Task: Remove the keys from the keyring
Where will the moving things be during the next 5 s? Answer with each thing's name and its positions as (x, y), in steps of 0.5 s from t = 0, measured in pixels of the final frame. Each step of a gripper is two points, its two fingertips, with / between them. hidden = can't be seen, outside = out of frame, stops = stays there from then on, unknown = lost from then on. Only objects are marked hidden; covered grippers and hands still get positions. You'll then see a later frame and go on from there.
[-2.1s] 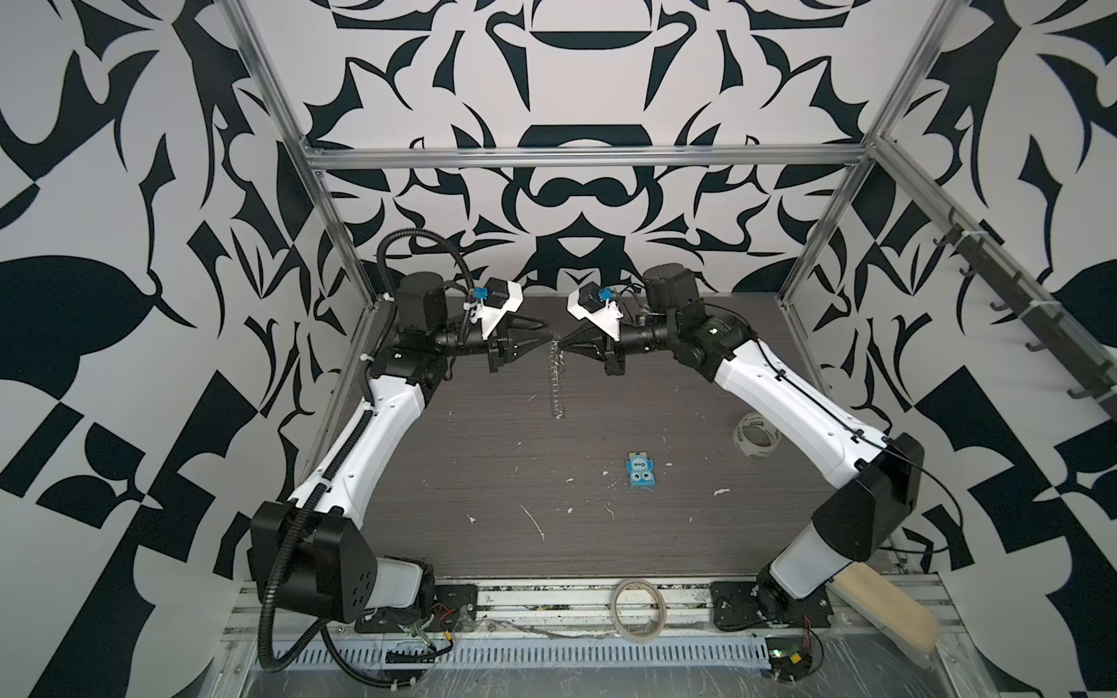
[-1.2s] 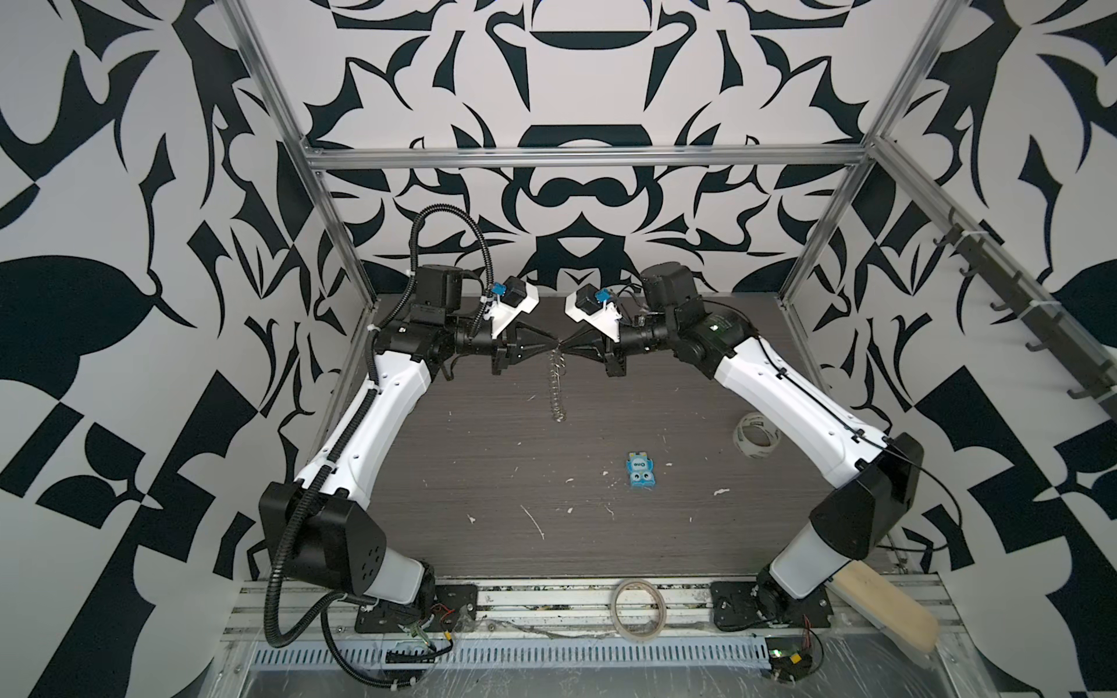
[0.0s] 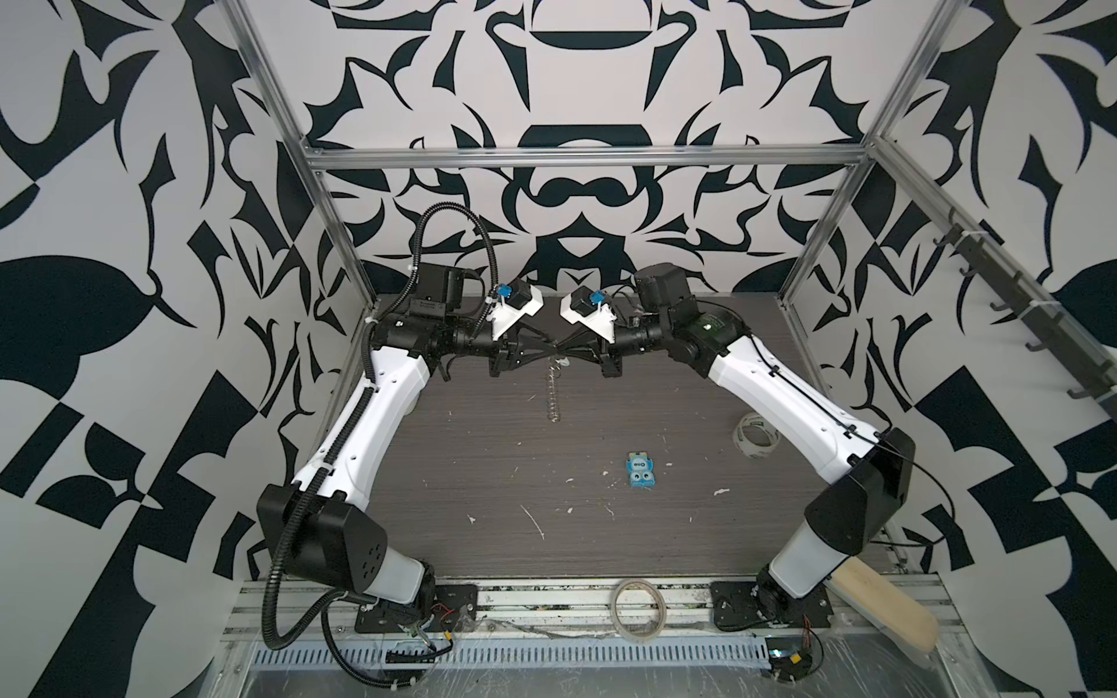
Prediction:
robot's left gripper: (553, 339)/(555, 350) (553, 341)/(555, 349) (553, 348)/(553, 348) (551, 345)/(551, 345) (551, 343)/(551, 343) (551, 344)/(551, 344) (551, 345)/(551, 345) (551, 346)/(551, 346) (546, 350)/(546, 350) (548, 340)/(548, 340) (550, 328)/(550, 328)

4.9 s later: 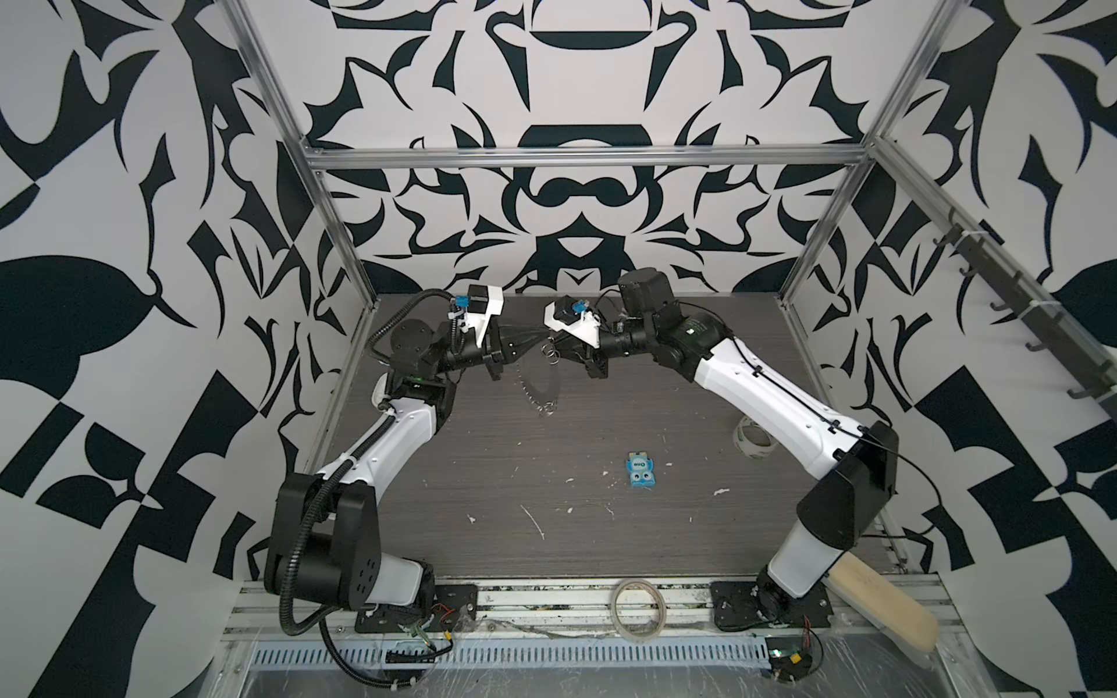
metal keyring disc with small rings: (539, 375) (528, 367) (519, 353) (513, 323) (521, 309) (552, 328) (566, 340) (574, 346) (572, 350) (569, 361) (572, 372)
key with pale blue tag: (550, 349) (550, 340) (547, 326) (545, 301) (553, 290) (567, 299) (573, 308) (577, 314) (578, 319) (578, 328) (579, 340)
robot's left gripper: (549, 331)/(549, 331) (554, 320)/(554, 320) (551, 315)/(551, 315) (542, 284)/(542, 284) (550, 275)/(550, 275) (562, 284)/(562, 284) (566, 294)/(566, 294) (568, 303)/(568, 303) (568, 308)/(568, 308) (569, 317)/(569, 317) (571, 332)/(571, 332)
robot's right gripper: (544, 353)/(544, 352) (540, 343)/(540, 343) (535, 338)/(535, 337) (519, 299)/(519, 298) (530, 289)/(530, 288) (562, 296)/(562, 295) (579, 307)/(580, 306) (588, 310)/(588, 309) (588, 310)/(588, 309) (587, 312)/(587, 311) (587, 329)/(587, 328)

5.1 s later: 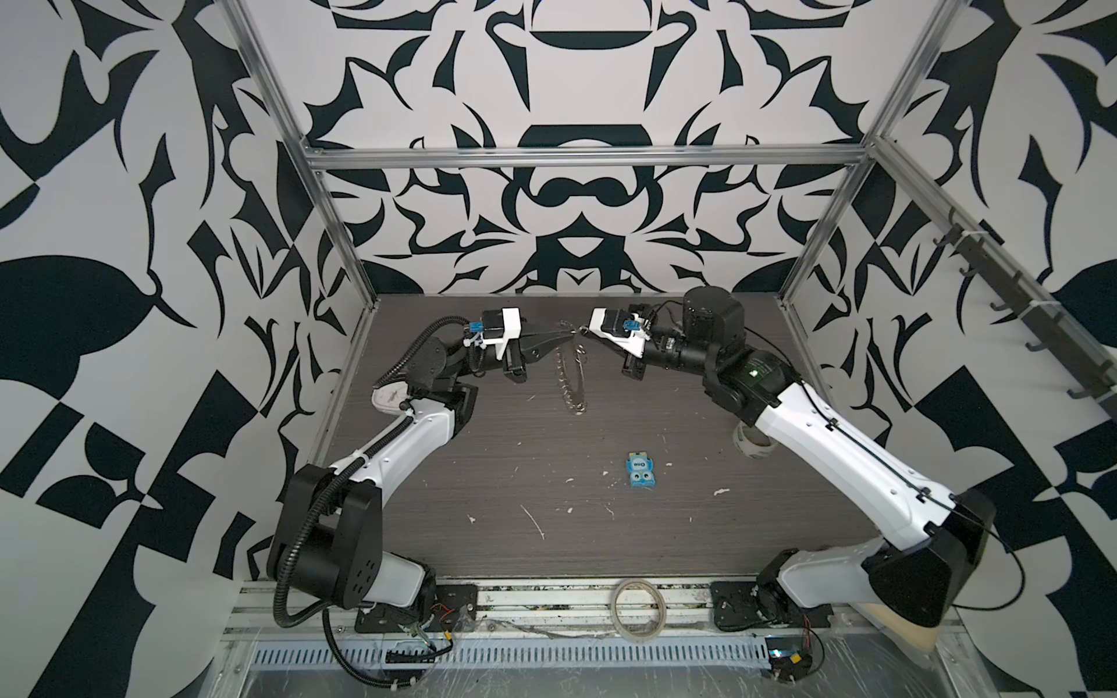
metal keyring disc with small rings: (572, 373) (566, 367) (544, 352) (538, 328) (535, 321) (541, 317) (541, 315) (548, 315) (553, 303) (569, 310) (566, 323)
key with pale blue tag: (579, 342) (579, 335) (576, 318) (563, 289) (560, 285) (566, 286) (571, 282) (564, 280) (566, 285) (571, 289) (575, 297)
robot's left gripper: (571, 331)/(571, 331) (576, 326)/(576, 326) (577, 306)/(577, 306) (561, 275)/(561, 275) (557, 271)/(557, 271) (563, 272)/(563, 272) (562, 258)/(562, 258) (557, 261)/(557, 261) (551, 258)/(551, 258) (559, 265)/(559, 265) (562, 270)/(562, 270)
robot's right gripper: (586, 329)/(587, 328) (574, 329)/(574, 329) (558, 315)/(558, 314) (543, 291)/(543, 290) (540, 289)/(541, 288) (549, 292)/(550, 291) (553, 286)/(554, 285) (550, 332)/(556, 313) (585, 343)/(593, 318) (596, 299)/(601, 280) (581, 278)/(583, 265)

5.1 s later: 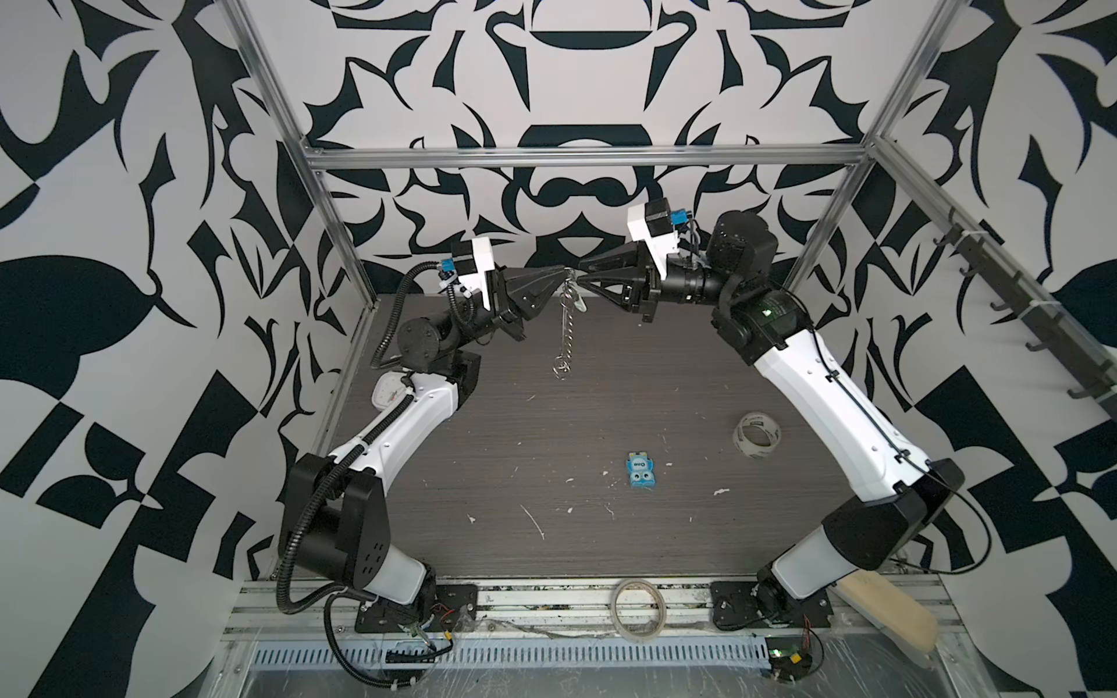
metal keyring disc with small rings: (565, 325) (567, 323) (565, 322) (564, 329) (569, 333) (569, 340) (561, 363) (564, 362) (563, 368) stops
key with pale blue tag: (576, 298) (578, 297) (574, 299) (571, 303) (576, 308) (575, 318) (565, 339) stops
robot's left gripper: (562, 270)/(562, 270) (563, 272)/(563, 272) (564, 274)/(564, 274) (555, 256)/(562, 283) (541, 249)/(545, 277) (553, 262)/(560, 291) (565, 305)/(569, 323) (561, 321)/(564, 331) stops
robot's right gripper: (579, 279)/(581, 266) (573, 280)/(573, 271) (569, 279)/(569, 279) (569, 285)/(569, 285) (573, 290)/(573, 290) (574, 297)/(574, 297) (563, 322)/(563, 322) (564, 324)/(564, 324) (565, 328)/(565, 328) (580, 330)/(581, 311) (584, 327)/(586, 309)

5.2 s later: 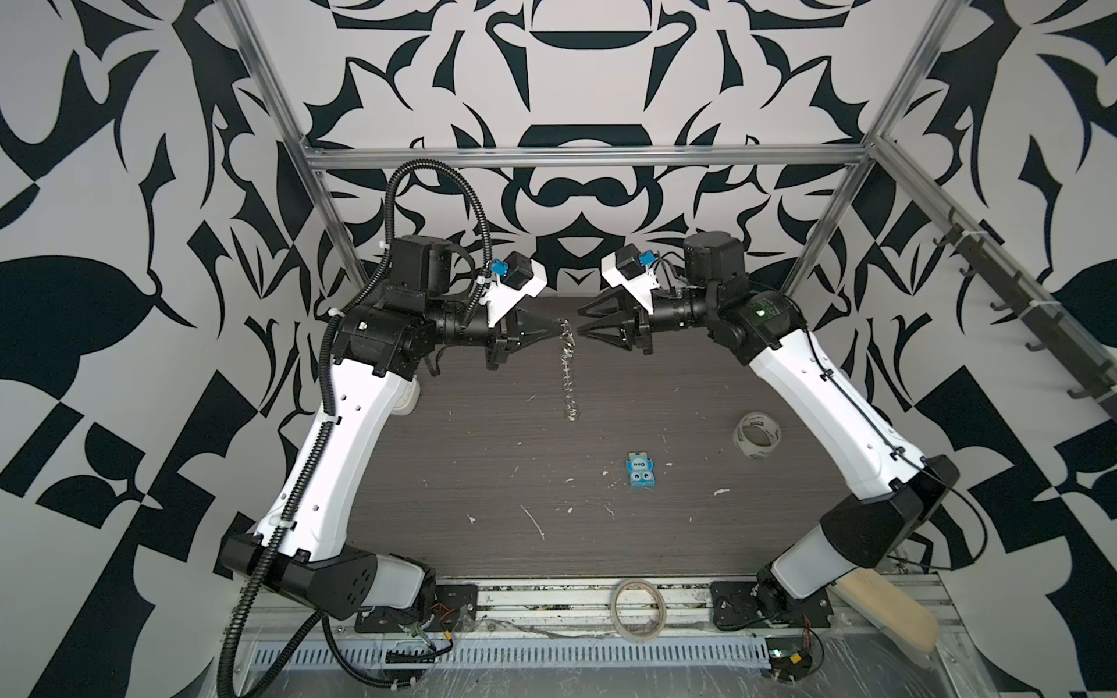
metal keyring disc with small rings: (569, 372) (559, 369) (552, 368) (544, 353) (537, 338) (535, 328) (551, 337) (532, 358) (539, 384) (554, 396) (569, 393)
key with pale blue tag: (569, 344) (569, 347) (569, 351) (570, 335) (570, 318) (571, 304) (583, 303) (637, 319) (660, 366) (671, 371) (674, 376)
robot's left gripper: (562, 328)/(562, 328) (562, 328)/(562, 328) (562, 331)/(562, 331) (561, 329)/(561, 329) (559, 308)/(559, 308) (569, 291)/(569, 291) (560, 284)/(560, 284) (549, 308)/(549, 308) (545, 355)/(545, 355) (542, 392)/(542, 392) (557, 393)/(557, 393)
robot's right gripper: (578, 331)/(578, 313) (569, 335)/(568, 321) (569, 336)/(569, 336) (567, 335)/(567, 335) (570, 319)/(570, 319) (543, 302)/(543, 302) (564, 296)/(564, 296) (640, 311)/(640, 311) (666, 356)/(666, 356) (682, 363)/(682, 363) (682, 367)/(682, 367)

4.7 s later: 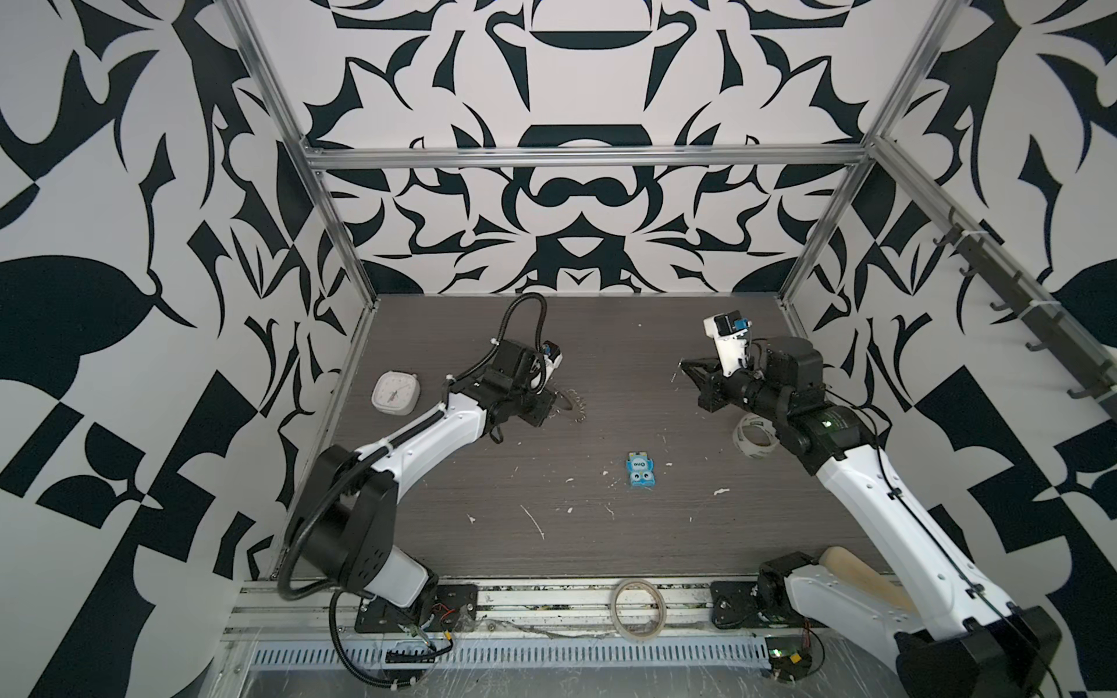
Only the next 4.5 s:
key with pale blue tag: (675, 373) (673, 378) (670, 382) (680, 408) (684, 421) (674, 408) stops
robot's left gripper: (547, 398)/(547, 398) (558, 397)/(558, 397) (552, 408)/(561, 414) (532, 370)/(556, 383) (525, 387)/(552, 398) (525, 385)/(552, 396) (505, 373)/(543, 387) (454, 377)/(496, 381) (398, 408)/(442, 400) (397, 401)/(440, 391)
robot's right gripper: (684, 364)/(684, 364) (681, 368)/(681, 368) (677, 372)/(677, 372) (680, 396)/(680, 396) (681, 412)/(681, 412) (663, 404)/(674, 405) (695, 366)/(741, 365) (709, 409)/(753, 410) (707, 398)/(751, 399) (708, 400)/(752, 402)

